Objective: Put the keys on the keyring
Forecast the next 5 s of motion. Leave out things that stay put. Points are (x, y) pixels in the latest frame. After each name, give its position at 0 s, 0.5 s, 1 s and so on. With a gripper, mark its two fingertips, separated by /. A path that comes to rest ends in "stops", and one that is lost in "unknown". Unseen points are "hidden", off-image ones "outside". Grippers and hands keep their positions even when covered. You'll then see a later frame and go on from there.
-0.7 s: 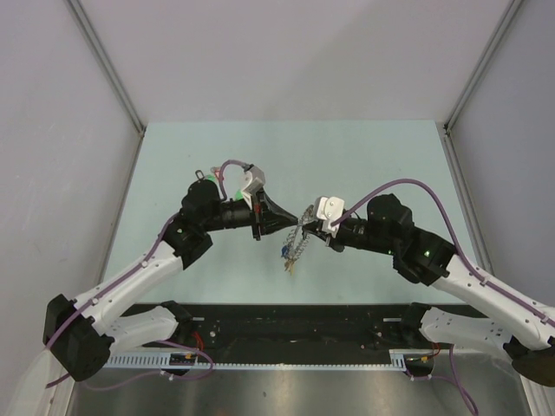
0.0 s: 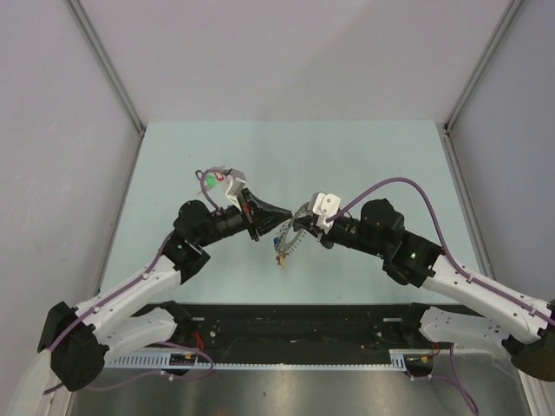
large metal keyring disc with keys: (292, 232) (295, 237) (298, 242) (301, 247) (303, 241) (297, 238) (278, 240) (263, 251) (265, 250) stops
robot's left gripper: (291, 212)/(291, 212) (280, 207)/(283, 212) (280, 207)/(286, 227) (280, 214)/(286, 237) (249, 193)/(269, 216) (206, 201)/(236, 213) (188, 201)/(220, 208) stops
robot's right gripper: (294, 221)/(294, 221) (297, 225)/(297, 225) (297, 226)/(297, 226) (295, 227)/(295, 227) (299, 218)/(299, 218) (297, 212)/(297, 212) (276, 237)/(276, 237) (275, 255)/(277, 250) (281, 258)/(290, 246) (282, 254)/(295, 240) (286, 241)/(301, 229)

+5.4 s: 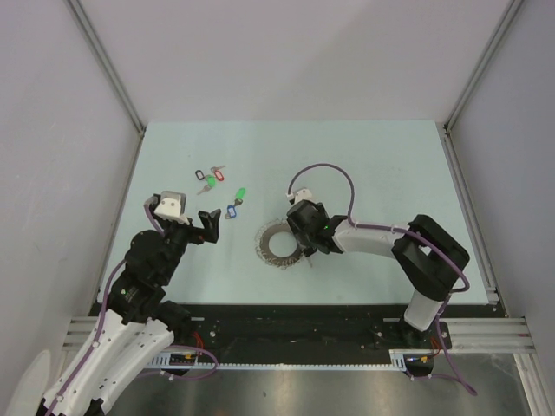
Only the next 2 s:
robot's left gripper: (186, 203)/(219, 209) (186, 203)/(219, 209) (169, 205)/(203, 208) (144, 212)/(179, 209) (140, 211)/(175, 206)
robot's right gripper: (305, 236)/(322, 228) (301, 240)/(316, 231) (358, 198)/(382, 198) (415, 199)/(450, 209) (419, 205)/(454, 215)

